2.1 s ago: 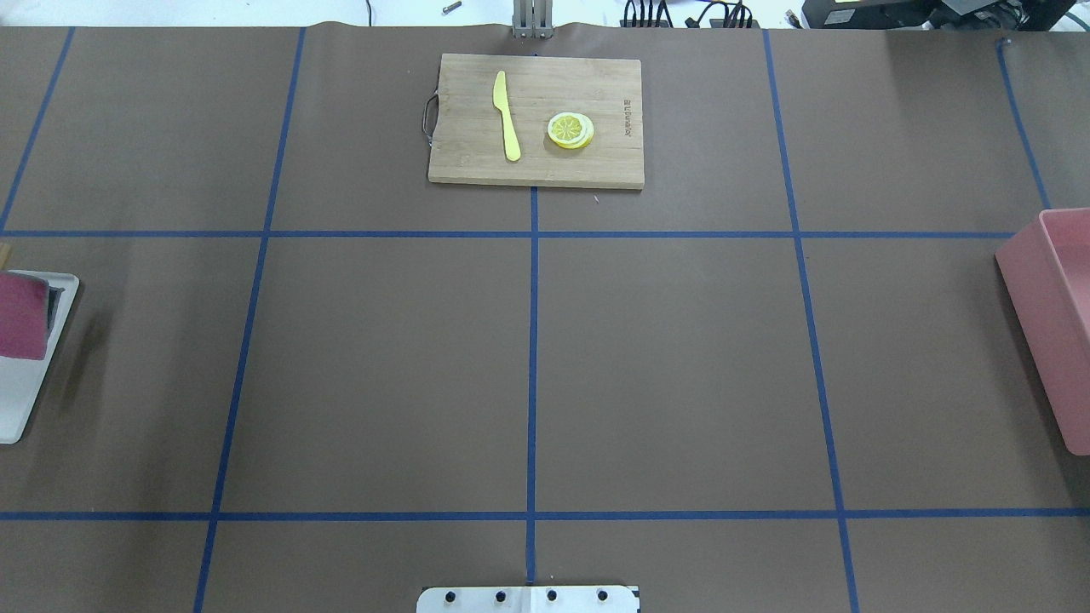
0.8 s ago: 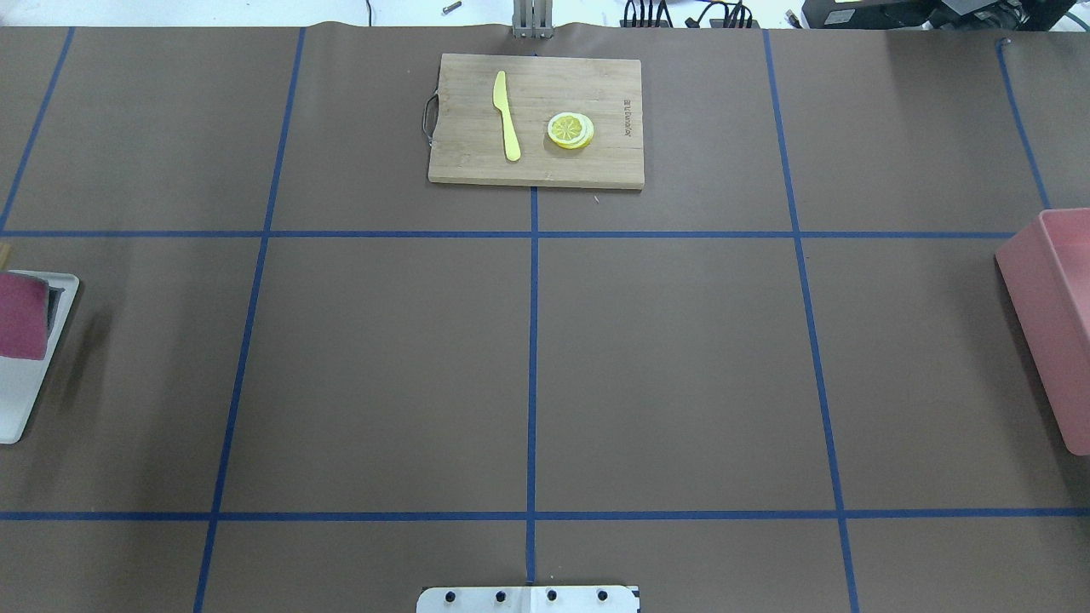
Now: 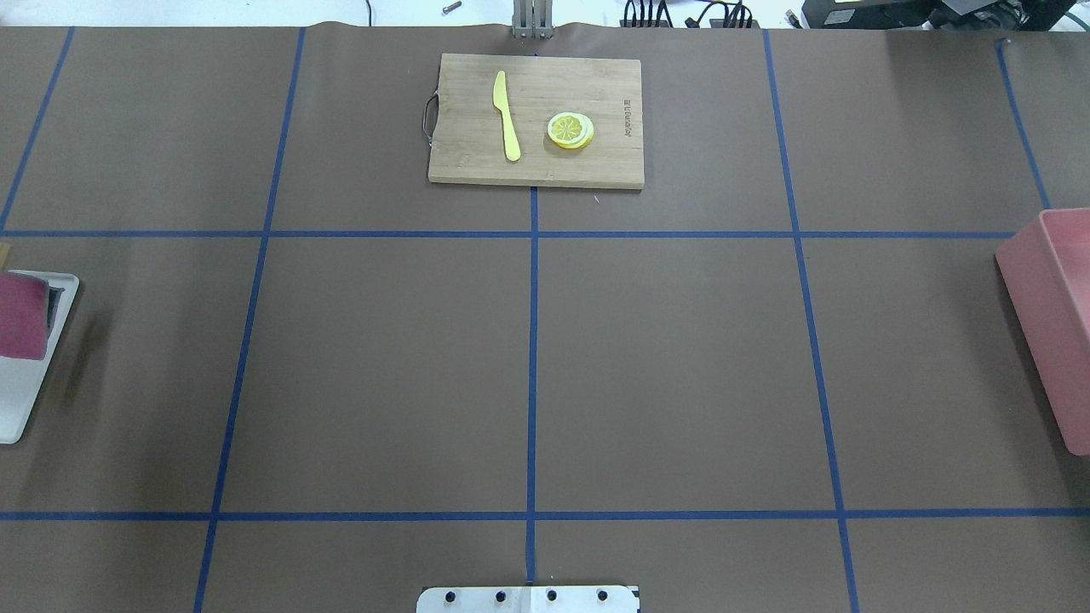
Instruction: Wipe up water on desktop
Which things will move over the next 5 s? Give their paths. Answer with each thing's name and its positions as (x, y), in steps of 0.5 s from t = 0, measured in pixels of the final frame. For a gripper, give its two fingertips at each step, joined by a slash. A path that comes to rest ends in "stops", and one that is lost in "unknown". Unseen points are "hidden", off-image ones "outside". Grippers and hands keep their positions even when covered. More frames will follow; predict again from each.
pink cloth: (20, 317) (20, 317) (20, 317) (20, 317) (21, 316) (22, 313) (23, 305) (16, 267) (12, 204) (20, 174) (28, 144)

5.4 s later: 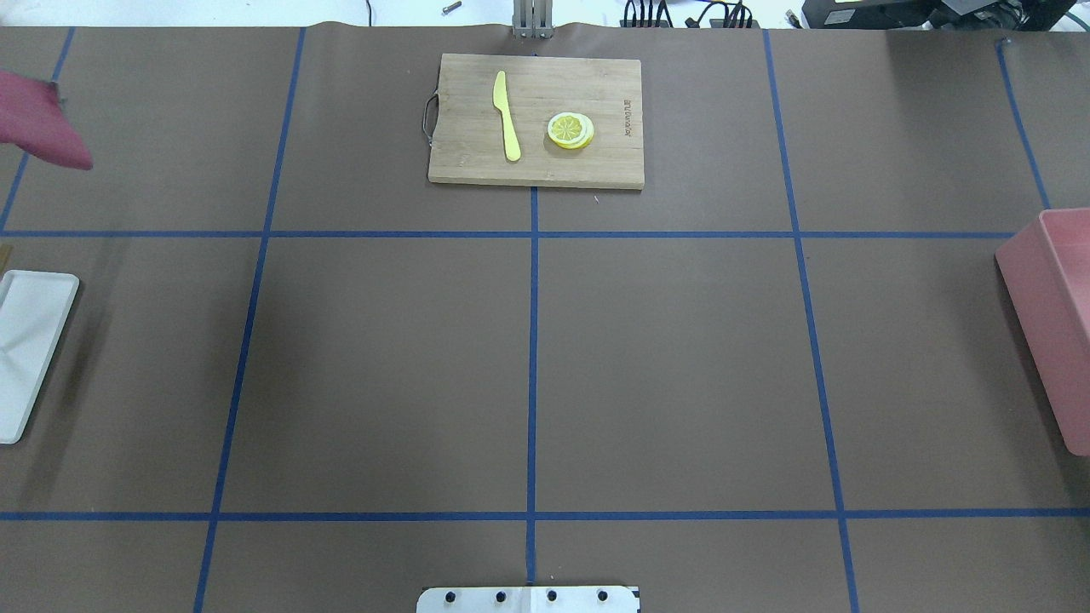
pink cloth: (34, 119) (161, 123) (347, 145) (434, 164) (470, 194) (496, 231) (516, 272) (518, 275) (518, 274) (534, 272) (563, 250)
robot's left gripper: outside (121, 86)/(123, 85) (331, 114)/(332, 112) (422, 120)/(424, 118) (458, 139)/(460, 137) (489, 206)/(491, 204) (509, 237)/(511, 235) (507, 239)/(509, 237) (504, 240)/(507, 238) (432, 215)/(466, 192) (260, 145)/(324, 120)
robot's right gripper: outside (1033, 163)/(1087, 143) (760, 191)/(816, 171) (601, 278)/(662, 248) (540, 300)/(604, 265) (538, 289)/(603, 256) (538, 287)/(601, 255) (557, 273)/(577, 263) (564, 267)/(566, 266) (565, 247)/(567, 246) (588, 209)/(590, 208)

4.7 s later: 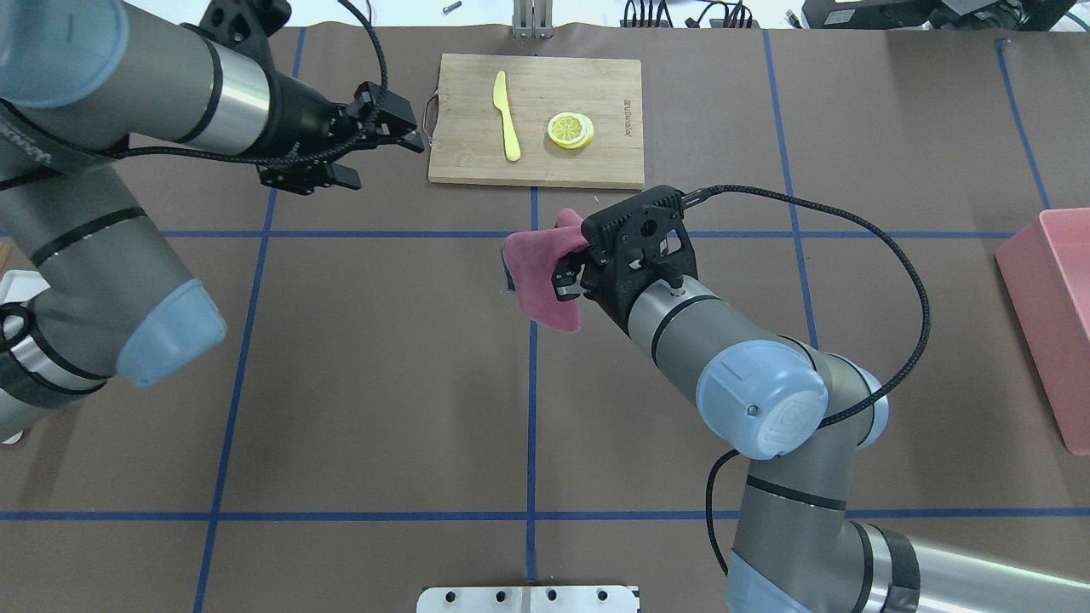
pink cloth: (545, 271) (581, 235) (631, 219) (682, 213) (741, 223) (776, 238) (758, 256) (680, 279) (566, 300) (565, 289) (644, 265)
robot's left gripper: (362, 180)/(415, 150) (174, 123)/(242, 111) outside/(13, 89) outside outside outside outside outside outside stops
robot's right gripper: (572, 232)/(575, 231) (606, 196)/(608, 195) (657, 175)/(659, 174) (719, 177)/(722, 177) (790, 203)/(793, 203) (851, 215)/(853, 215) (803, 242)/(805, 242) (694, 273)/(696, 273) (551, 285)/(553, 285) (549, 287)/(551, 288) (707, 261)/(709, 261)

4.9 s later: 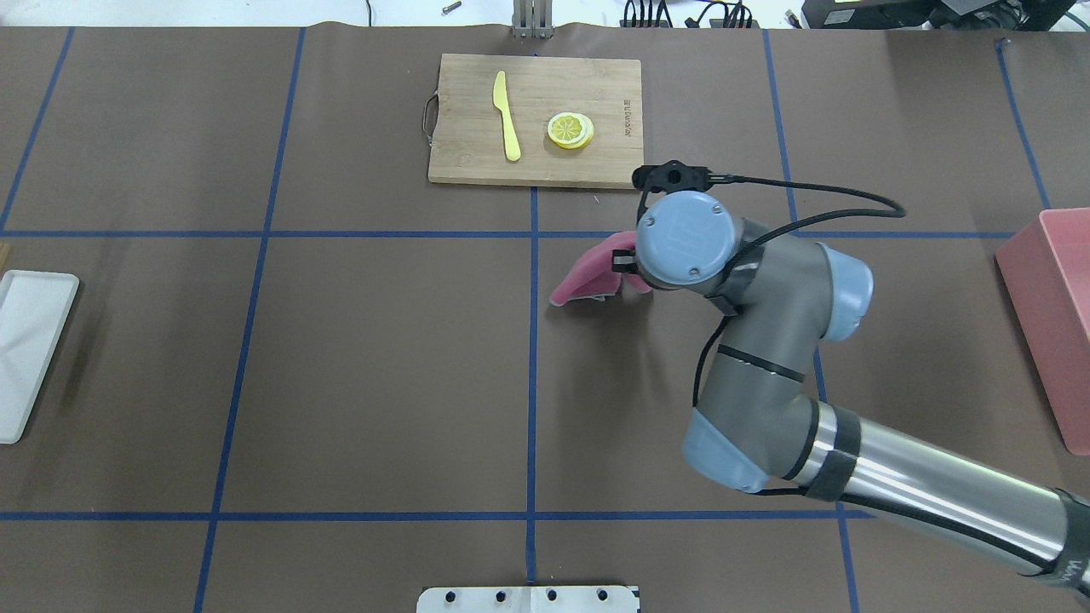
pink cloth: (601, 271) (749, 251) (770, 245) (673, 270) (555, 289) (539, 283) (613, 273) (709, 258) (770, 249) (794, 236) (837, 186)
robot's right gripper: (660, 269)/(662, 269) (817, 251)/(820, 250) (849, 239)/(851, 239) (701, 256)/(703, 256) (570, 280)/(572, 280) (552, 283)/(553, 283) (661, 281)/(663, 281) (779, 264)/(781, 264) (848, 254)/(851, 254) (854, 239)/(857, 239) (872, 182)/(875, 182)

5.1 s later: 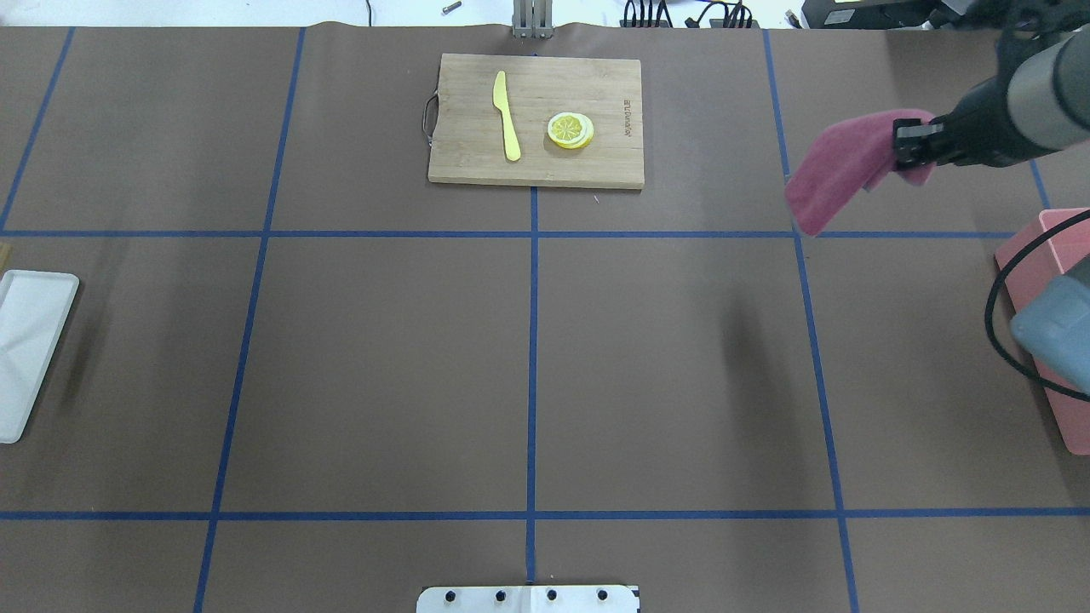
pink cloth: (853, 165) (1036, 182) hidden hidden hidden hidden hidden hidden hidden hidden hidden
robot's right gripper: (906, 161)/(909, 162) outside outside outside outside outside outside outside outside outside outside

